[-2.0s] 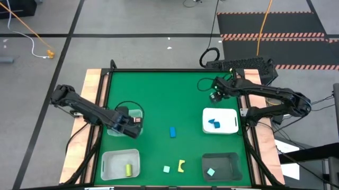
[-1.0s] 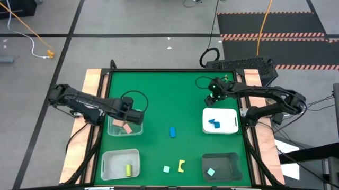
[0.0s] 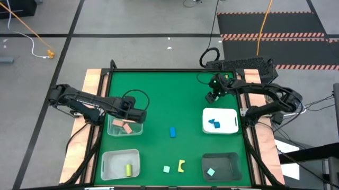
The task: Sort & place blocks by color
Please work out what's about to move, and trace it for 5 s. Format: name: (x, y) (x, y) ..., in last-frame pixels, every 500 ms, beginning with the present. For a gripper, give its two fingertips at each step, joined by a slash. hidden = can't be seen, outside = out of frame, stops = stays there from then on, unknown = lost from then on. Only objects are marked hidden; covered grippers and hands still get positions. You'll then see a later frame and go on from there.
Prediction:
long mint block: (214, 97) (214, 97) hidden (195, 93) (188, 92) (182, 88) (178, 88) (178, 94) (193, 114) (216, 145) (231, 167)
robot's left gripper: (132, 113)/(135, 113) (138, 114)/(141, 114) (154, 107)/(157, 107) (167, 100)/(169, 101) (171, 97)/(175, 100) (170, 90)/(176, 96) (174, 91)/(180, 99) (174, 93)/(180, 101) (172, 91)/(177, 99) (165, 85)/(171, 92) (158, 84)/(164, 90)
robot's right gripper: (207, 95)/(212, 91) (209, 97)/(211, 94) (203, 91)/(205, 90) (191, 90)/(191, 88) (186, 90)/(186, 88) (183, 79)/(183, 78) (177, 82)/(178, 81) (177, 91)/(177, 90) (189, 106)/(190, 104) (211, 146)/(211, 144) (229, 172)/(230, 170)

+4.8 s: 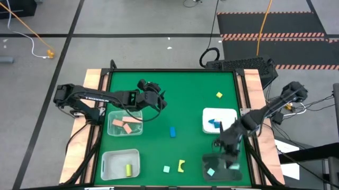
long mint block: (233, 166) (227, 170) (220, 176) stops
robot's left gripper: (159, 84)/(165, 91) (158, 85)/(164, 91) (165, 101)/(169, 109) (165, 108)/(170, 113) (166, 120)/(171, 124) (161, 129)/(165, 134) (147, 128)/(149, 135) (141, 126)/(142, 133) stops
robot's right gripper: (228, 169)/(229, 167) (224, 171)/(226, 167) (217, 166)/(218, 161) (208, 150)/(209, 144) (192, 129)/(194, 124) (173, 125)/(177, 121) (170, 126)/(175, 124) (170, 129)/(175, 128) (169, 132)/(174, 130) (169, 131)/(174, 129) (168, 134)/(173, 132)

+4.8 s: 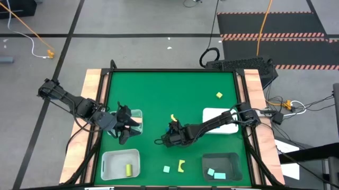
long blue block: (170, 131) (176, 124) (181, 117) (192, 110) hidden hidden hidden hidden hidden hidden (219, 119)
robot's left gripper: (140, 125)/(141, 133) (140, 125)/(141, 133) (140, 125)/(141, 133) (140, 124)/(142, 132) (142, 120)/(144, 127) (146, 120)/(150, 125) (157, 131)/(161, 137) (160, 134)/(164, 140) stops
robot's right gripper: (168, 134)/(173, 132) (168, 132)/(170, 131) (168, 125)/(169, 124) (199, 112)/(199, 111) (218, 119)/(219, 118) (220, 120)/(223, 117) (205, 124)/(207, 119) (191, 133)/(189, 126) (188, 147)/(184, 141) (185, 158)/(180, 153) (182, 166)/(176, 161)

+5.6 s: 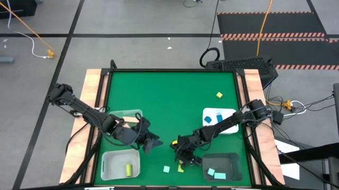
yellow arch block: (181, 166) (181, 166) (181, 165) (179, 141) (176, 123) (172, 116) (171, 111) (171, 110) (172, 111) (167, 120) (145, 151)
robot's left gripper: (160, 138)/(163, 143) (159, 140)/(162, 146) (159, 140)/(162, 146) (160, 134)/(164, 139) (166, 123)/(168, 132) (169, 111)/(172, 122) (170, 105)/(173, 115) (172, 106)/(174, 113) (173, 107)/(174, 113) (171, 112)/(172, 117) (148, 145)/(150, 148)
robot's right gripper: (180, 167)/(175, 162) (183, 169)/(177, 165) (181, 167)/(178, 164) (179, 148)/(177, 144) (176, 121)/(177, 117) (173, 116)/(173, 111) (171, 112)/(171, 107) (171, 112)/(172, 108) (176, 116)/(176, 109) (196, 109)/(198, 101) (211, 101)/(214, 94)

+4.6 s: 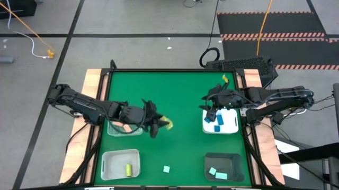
yellow arch block: (166, 122) (141, 153) (123, 164) hidden hidden (124, 168) stops
yellow cube: hidden hidden hidden hidden hidden hidden hidden hidden hidden (201, 87) (195, 93)
robot's left gripper: (168, 118)/(169, 122) (141, 151)/(144, 154) (120, 158)/(124, 159) (116, 159)/(122, 161) (117, 163)/(126, 167) (131, 148)/(138, 152) (137, 132)/(143, 135) (139, 127)/(145, 130) (142, 118)/(148, 119) (156, 103)/(161, 105) (173, 102)/(177, 103)
robot's right gripper: (199, 106)/(202, 99) (212, 100)/(216, 94) (217, 101)/(222, 96) (220, 99)/(225, 95) (217, 96)/(223, 95) (214, 93)/(222, 93) (215, 93)/(222, 93) (214, 95)/(221, 93) (214, 96)/(216, 95) (198, 83)/(199, 82) (196, 93)/(195, 90)

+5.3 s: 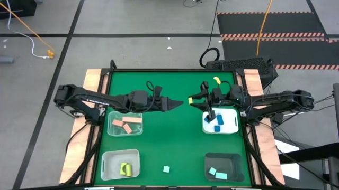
yellow cube: (191, 100) (183, 105) hidden (179, 105) (177, 113) (165, 136) hidden hidden hidden hidden hidden
robot's left gripper: (181, 102)/(183, 102) (182, 103)/(183, 102) (182, 105)/(183, 105) (182, 104)/(183, 104) (182, 111)/(183, 111) (160, 141)/(163, 142) (128, 166)/(133, 166) (116, 167)/(122, 167) (114, 163)/(122, 163) (115, 162)/(124, 162) (131, 164)/(139, 165)
robot's right gripper: (191, 102)/(190, 98) (183, 107)/(183, 102) (179, 107)/(178, 101) (180, 108)/(178, 101) (191, 111)/(189, 102) (196, 117)/(194, 109) (193, 122)/(191, 114) (186, 128)/(184, 120) (183, 143)/(180, 136) (179, 154)/(176, 146) (178, 155)/(176, 147)

